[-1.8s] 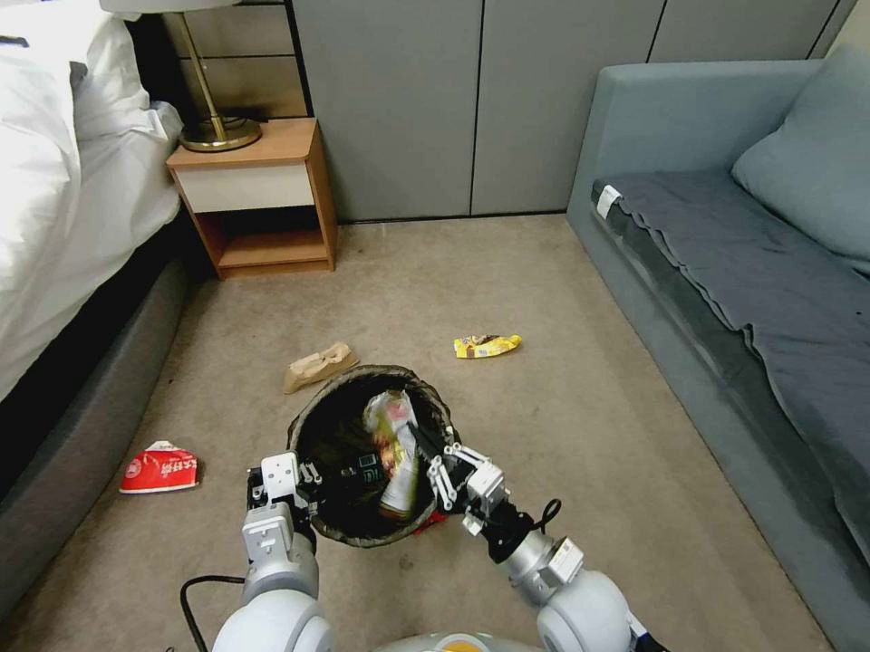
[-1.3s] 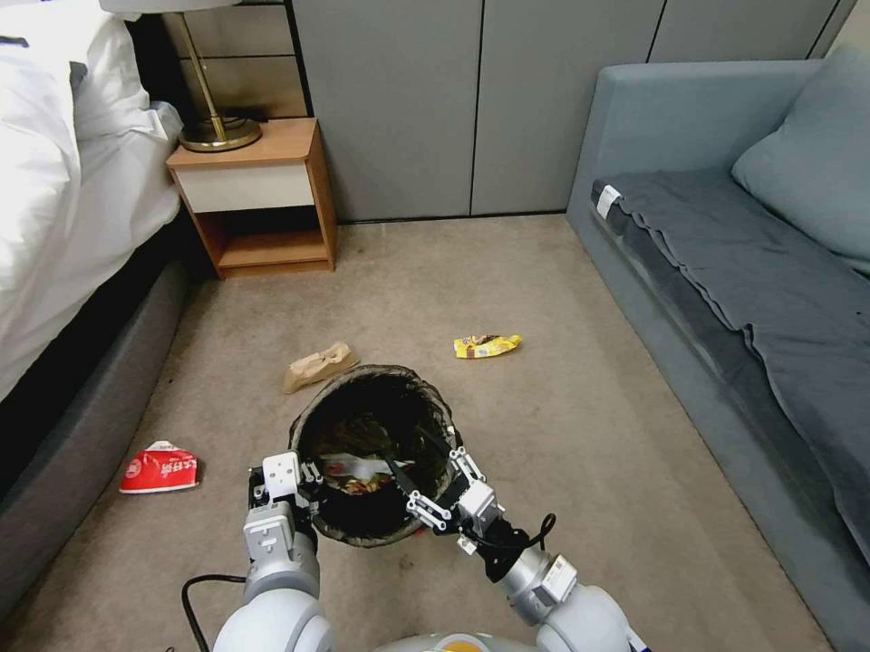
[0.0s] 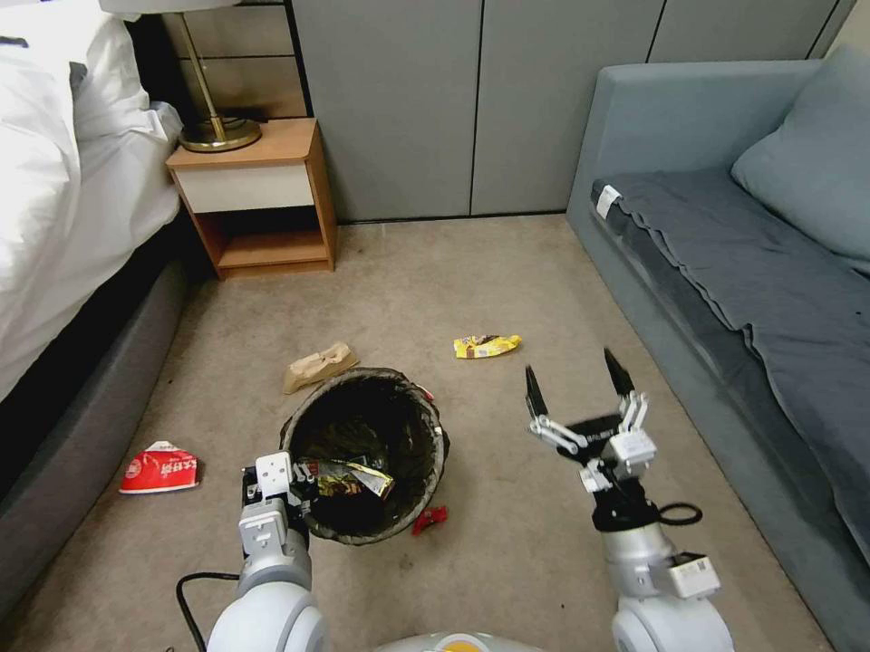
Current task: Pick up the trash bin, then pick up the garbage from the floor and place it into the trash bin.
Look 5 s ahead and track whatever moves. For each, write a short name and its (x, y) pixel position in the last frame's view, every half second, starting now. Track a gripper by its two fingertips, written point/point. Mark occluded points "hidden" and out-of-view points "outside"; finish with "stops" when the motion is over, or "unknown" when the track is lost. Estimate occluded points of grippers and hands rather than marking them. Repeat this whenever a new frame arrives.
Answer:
small red candy wrapper: (430, 519) (440, 519) (454, 519) (475, 520) (492, 522) stops
yellow snack wrapper: (487, 346) (502, 348) (522, 350) (553, 357) (578, 363) stops
crushed red and white paper cup: (409, 398) (421, 396) (436, 394) (461, 394) (481, 394) stops
robot's right gripper: (605, 356)/(532, 373) (604, 373)/(535, 389) (603, 368)/(533, 384) (595, 357)/(526, 377) (546, 390)/(499, 431) (512, 443)/(489, 494) (495, 461)/(478, 512) (495, 477)/(480, 528) (500, 479)/(485, 529) (498, 476)/(482, 524) (494, 484)/(477, 532)

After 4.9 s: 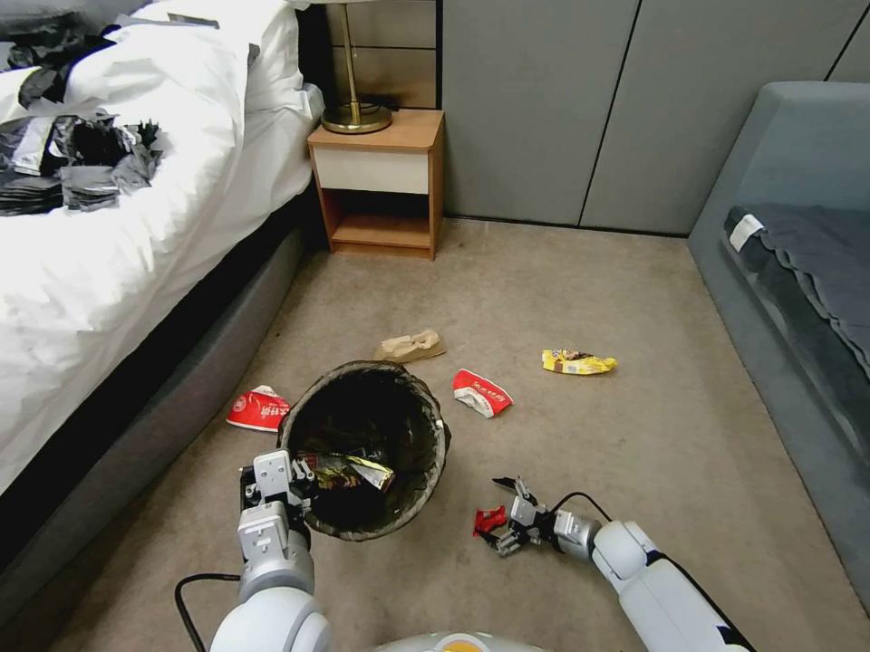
black lined trash bin: (364, 451) (364, 451) (364, 451) (364, 451) (364, 451) (368, 458) (372, 465) (375, 471) (376, 467) stops
gold and silver foil snack bag: (347, 471) (347, 472) (348, 474) (348, 473) (348, 473) (351, 480) (357, 487) (363, 493) (364, 489) (360, 487) (356, 485)
small red candy wrapper: (489, 520) (490, 525) (490, 521) (493, 517) (499, 511) (484, 415) (450, 383) (402, 432) (404, 430) (390, 455) (376, 480)
robot's left gripper: (287, 442)/(287, 442) (288, 443)/(288, 442) (287, 443)/(287, 443) (287, 443)/(288, 443) (288, 443)/(288, 443) (288, 446)/(289, 446) (297, 453)/(297, 453) (304, 462)/(304, 462) stops
robot's right gripper: (494, 481)/(478, 529) (498, 494)/(482, 539) (491, 509)/(481, 536) (490, 522)/(488, 528) (490, 515)/(490, 515) (487, 395)/(487, 395) (425, 367)/(425, 367) (384, 430)/(384, 431) (397, 419)/(388, 430) (412, 419)/(378, 460) (437, 382)/(380, 439)

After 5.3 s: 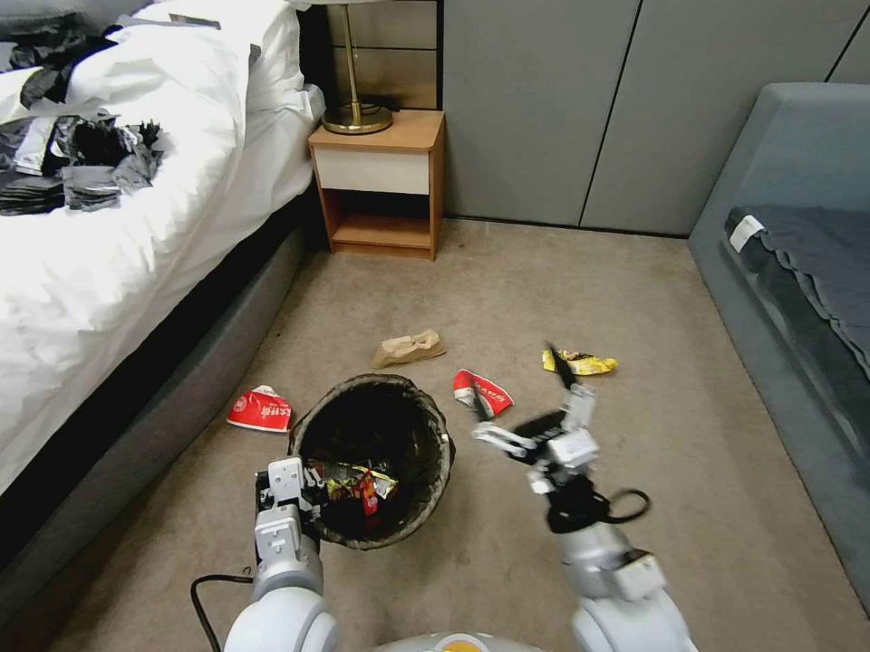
yellow snack wrapper: (578, 363) (578, 363) (579, 365) (588, 396) (598, 433) (605, 454) stops
crushed red and white paper cup: (481, 394) (481, 394) (482, 395) (484, 431) (487, 475) (489, 498) stops
robot's right gripper: (552, 349)/(477, 376) (647, 404)/(573, 407) (668, 405)/(593, 404) (684, 398)/(608, 396) (685, 394)/(609, 392) (692, 381)/(614, 383) (684, 325)/(613, 341) (621, 303)/(585, 340) (588, 326)/(560, 362) (596, 378)/(573, 414) (612, 415)/(591, 453)

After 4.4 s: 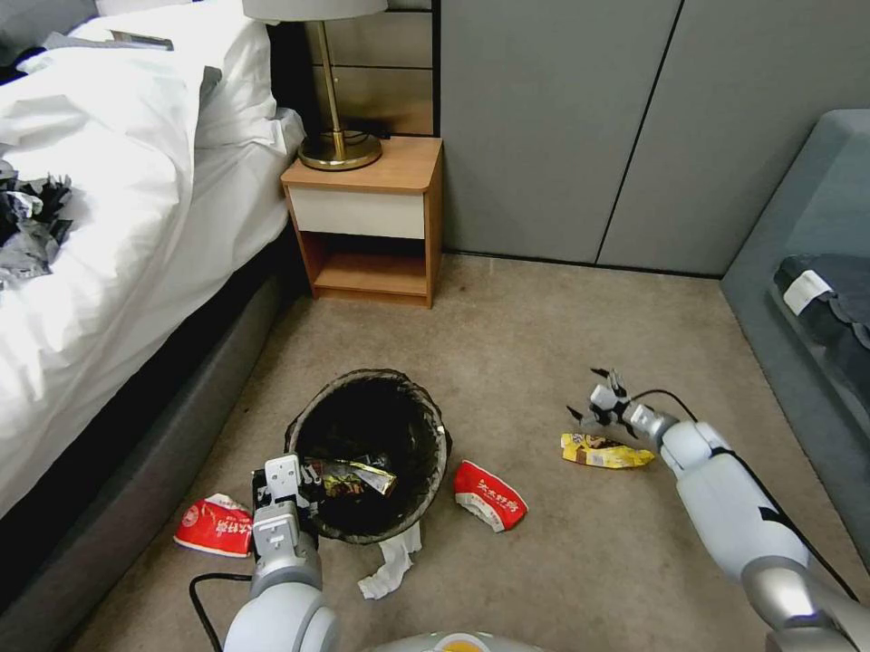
black lined trash bin: (368, 456) (368, 458) (370, 459) (369, 461) (368, 463) (369, 462) (371, 461) (374, 462) (378, 465) (383, 467) (385, 466)
gold and silver foil snack bag: (351, 478) (351, 479) (351, 481) (350, 482) (350, 483) (352, 482) (353, 482) (357, 484) (362, 486) (367, 489) (371, 487)
yellow snack wrapper: (605, 452) (605, 452) (605, 452) (602, 450) (600, 449) (595, 444) (593, 435) (542, 424) (479, 413) (416, 402) (395, 418)
robot's left gripper: (294, 449)/(294, 449) (294, 450)/(295, 450) (295, 451)/(295, 451) (293, 454)/(293, 454) (295, 453)/(295, 453) (296, 452)/(296, 452) (297, 451)/(297, 451) (298, 452)/(298, 452) (304, 455)/(304, 455) (310, 455)/(310, 455) (314, 454)/(315, 453)
robot's right gripper: (591, 366)/(568, 402) (610, 406)/(588, 443) (615, 428)/(594, 466) (617, 432)/(592, 465) (614, 443)/(592, 466) (602, 450)/(591, 461) (591, 446)/(591, 446) (565, 374)/(564, 374) (466, 329)/(466, 329) (389, 410)/(389, 410) (389, 424)/(383, 430)

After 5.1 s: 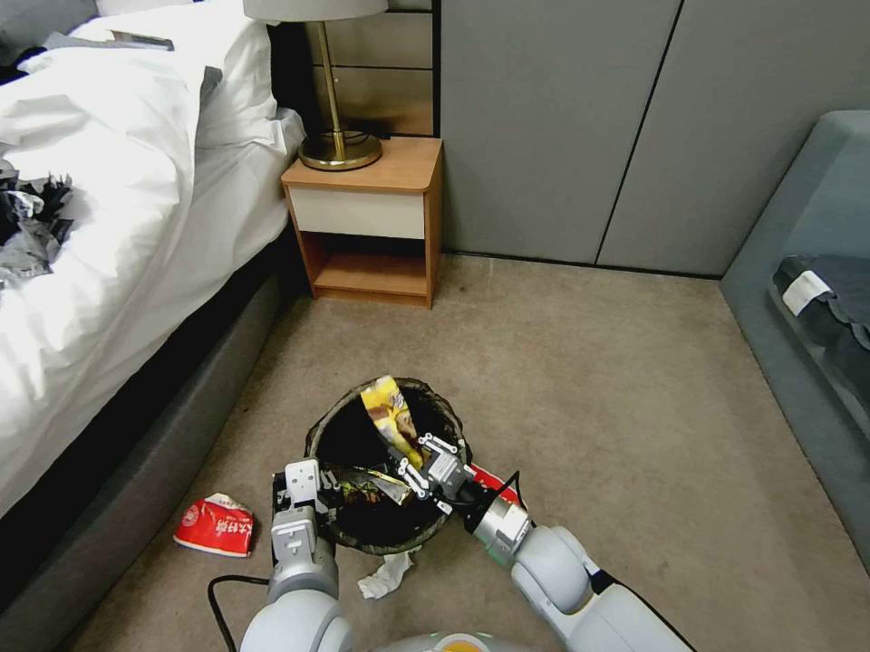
black lined trash bin: (386, 466) (386, 462) (381, 465) (367, 456) (361, 446) (365, 446) (370, 448) (376, 448) stops
gold and silver foil snack bag: (371, 486) (367, 484) (363, 486) (346, 477) (339, 467) (342, 467) (349, 469) (355, 469) (358, 469) stops
yellow snack wrapper: (393, 422) (390, 456) (385, 459) (371, 452) (368, 441) (371, 440) (376, 441) (381, 441) stops
crushed red and white paper cup: (489, 496) (489, 496) (489, 496) (489, 496) (489, 496) (489, 496) (489, 496) (490, 494) (492, 487) (492, 482) (491, 455)
robot's left gripper: (314, 453)/(314, 453) (314, 450)/(314, 450) (311, 452)/(311, 452) (292, 445)/(292, 445) (286, 438)/(286, 438) (289, 437)/(289, 437) (295, 439)/(296, 439) (301, 439)/(302, 439) stops
robot's right gripper: (390, 425)/(381, 436) (399, 431)/(368, 470) (431, 374)/(378, 428) (586, 343)/(513, 377) (594, 392)/(528, 419) (528, 424)/(484, 464) (495, 485)/(464, 530) (500, 469)/(469, 506) (494, 473)/(475, 494) (488, 480)/(485, 482) (492, 471)/(492, 471)

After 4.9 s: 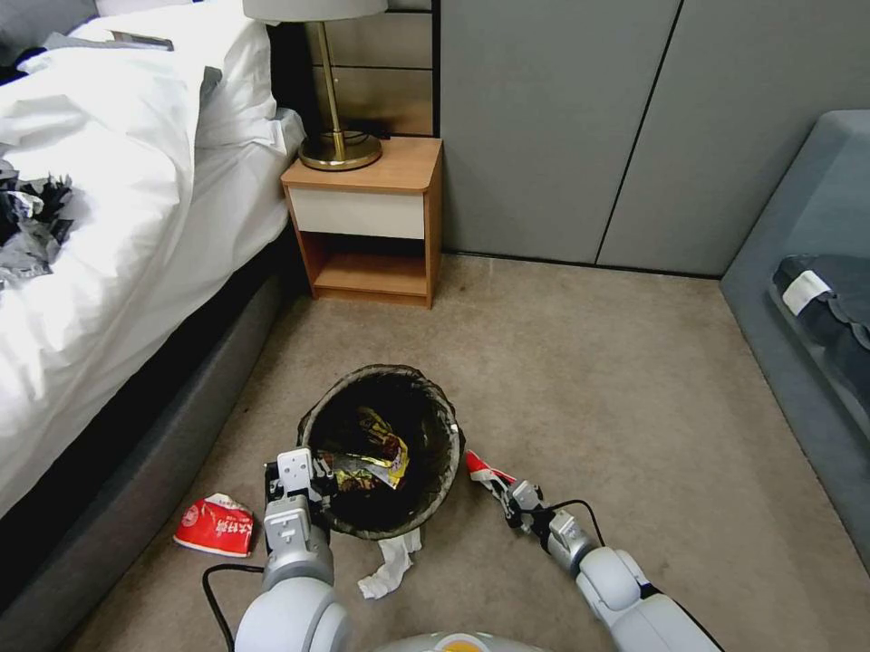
crushed red and white paper cup: (493, 481) (480, 352) (407, 399) (379, 453) (391, 463) (374, 490) (367, 492) (359, 488) stops
robot's right gripper: (490, 476)/(490, 476) (484, 353)/(484, 353) (433, 341)/(433, 341) (381, 461)/(381, 461) (404, 445)/(387, 466) (418, 434)/(377, 486) (449, 372)/(392, 423) (604, 364)/(530, 383) (597, 383)/(527, 400) (597, 380)/(527, 398) (604, 377)/(533, 395)

